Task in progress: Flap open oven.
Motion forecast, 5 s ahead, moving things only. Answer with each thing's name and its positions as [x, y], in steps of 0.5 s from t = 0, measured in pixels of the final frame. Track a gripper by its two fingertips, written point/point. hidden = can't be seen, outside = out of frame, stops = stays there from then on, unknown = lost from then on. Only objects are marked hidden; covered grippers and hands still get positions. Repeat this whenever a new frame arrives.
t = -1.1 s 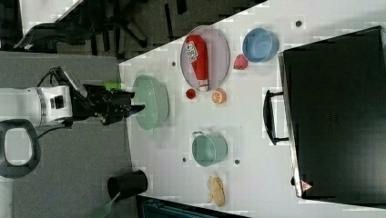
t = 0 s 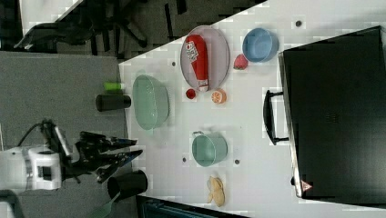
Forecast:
oven door with black handle: [285, 119] [285, 119] [285, 119] [285, 119] [285, 119] [285, 119] [285, 119] [281, 118] [277, 116] [272, 115] [272, 114]
black two-finger gripper: [142, 151]/[137, 142] [152, 143]/[149, 139] [188, 132]/[183, 129] [225, 126]/[220, 124] [261, 122]/[257, 121] [282, 120]/[278, 119] [287, 120]/[284, 119] [279, 120]/[275, 119] [269, 120]/[266, 120] [260, 120]/[257, 120] [255, 118]/[252, 117]

